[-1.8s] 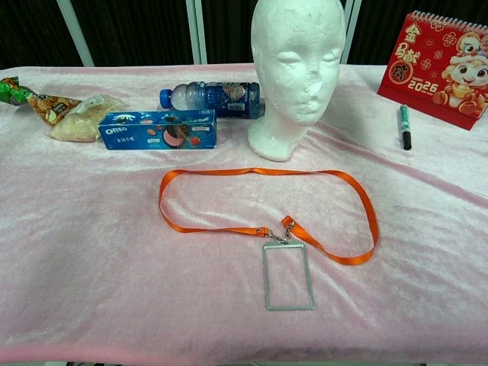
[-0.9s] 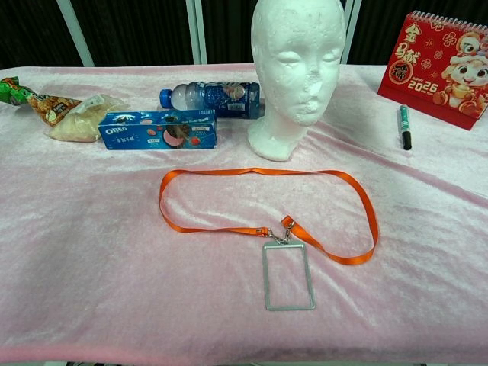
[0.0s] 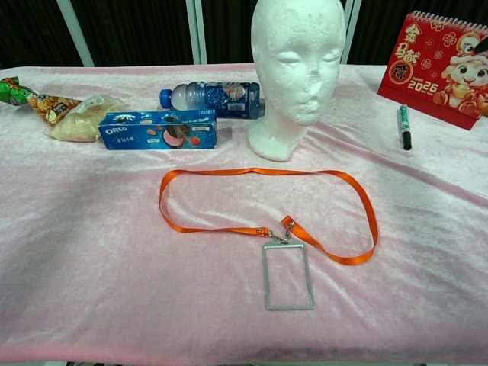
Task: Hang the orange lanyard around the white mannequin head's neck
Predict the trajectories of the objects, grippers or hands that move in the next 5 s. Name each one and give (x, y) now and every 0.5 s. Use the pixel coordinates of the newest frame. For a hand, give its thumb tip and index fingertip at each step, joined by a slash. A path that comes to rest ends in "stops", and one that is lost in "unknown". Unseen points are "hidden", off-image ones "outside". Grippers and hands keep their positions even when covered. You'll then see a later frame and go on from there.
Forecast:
left robot hand: outside outside outside outside outside outside outside outside outside (60, 135)/(71, 108) (118, 154)/(124, 133)
right robot hand: (482, 111)/(473, 52) (416, 178)/(413, 133) (370, 180)/(370, 146) (337, 180)/(339, 156) (328, 180)/(331, 164) (325, 179)/(328, 170) (324, 177)/(327, 170) (322, 174)/(326, 168) (323, 174)/(328, 168) stops

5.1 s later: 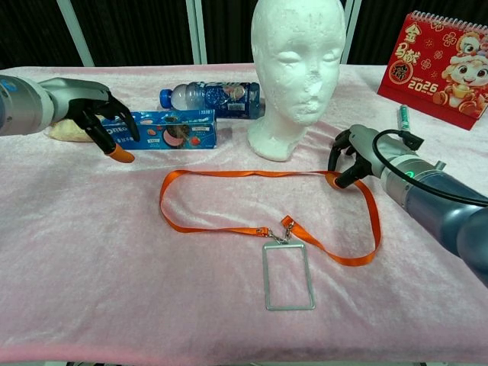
orange lanyard with badge holder: (279, 225) (280, 225) (280, 225) (280, 225) (281, 225) (281, 225) (281, 225) (280, 225) (280, 225) (282, 219) (288, 202)
left robot hand: (133, 159)/(137, 140) (155, 167)/(156, 150) (170, 175)/(170, 160) (174, 181)/(174, 168) (179, 181)/(178, 169) (183, 179)/(181, 170) (179, 181)/(177, 172) (177, 181)/(175, 173) (176, 180)/(175, 173) (179, 167)/(179, 160) (173, 146)/(174, 140)
right robot hand: (326, 175)/(331, 170) (329, 175)/(334, 170) (332, 175)/(336, 170) (334, 176)/(339, 171) (335, 176)/(339, 172) (334, 176)/(339, 172) (334, 177)/(339, 172) (334, 177)/(339, 172) (334, 177)/(339, 172) (336, 166)/(340, 161) (365, 119)/(370, 114)

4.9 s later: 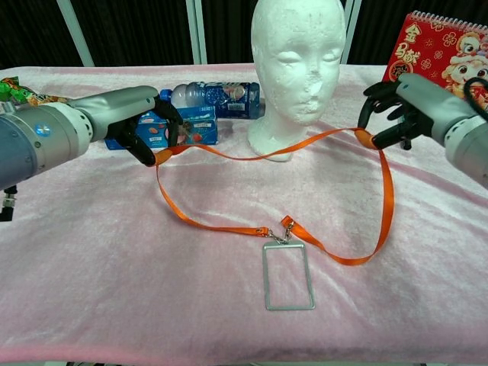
orange lanyard with badge holder: (287, 209) (299, 158) (283, 91) (277, 78) (287, 82) (296, 84) (288, 85) (280, 86) (275, 91) (277, 108) (286, 124)
left robot hand: (171, 152)/(172, 146) (184, 111)/(186, 104) (186, 21)/(187, 13) (190, 1)/(191, 0) (210, 0)/(210, 0) (226, 0)/(226, 0) (217, 0)/(217, 0) (206, 0)/(206, 0) (201, 16)/(199, 14) (212, 48)/(207, 32) (221, 61)/(210, 26)
right robot hand: (356, 131)/(361, 127) (425, 43)/(431, 35) outside outside outside outside outside outside outside (366, 12)/(371, 0) (369, 26)/(376, 0)

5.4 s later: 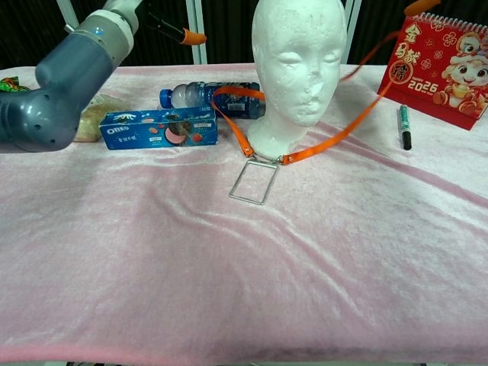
orange lanyard with badge holder: (295, 125) (298, 138) (299, 138) (299, 138) (299, 138) (299, 138) (299, 138) (299, 140) (299, 143) (301, 147) (303, 152)
left robot hand: (205, 39)/(195, 0) (126, 58)/(112, 0) outside outside outside outside outside outside outside outside outside
right robot hand: (406, 12)/(408, 0) outside (486, 145)/(474, 88) (412, 173)/(386, 142) (326, 193)/(300, 167) (289, 205)/(268, 180) (274, 216)/(255, 192) (274, 227)/(254, 203) (281, 235)/(259, 211) (294, 241)/(270, 219) (305, 250)/(278, 228)

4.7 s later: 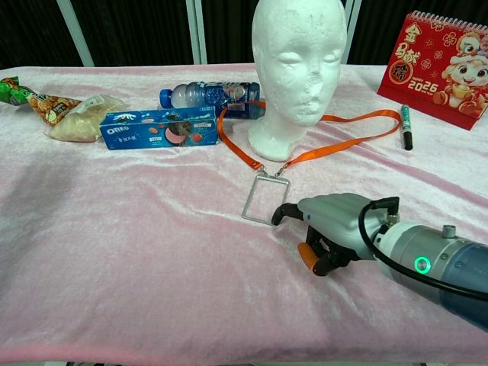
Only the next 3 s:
orange lanyard with badge holder: (302, 149) (303, 153) (307, 158) (311, 162) (315, 165) stops
right robot hand: (300, 245)/(274, 223) (309, 253)/(281, 231) (327, 263)/(296, 240) (346, 269)/(313, 248) (366, 270)/(334, 254) (388, 264)/(354, 244) (452, 207)/(431, 166)

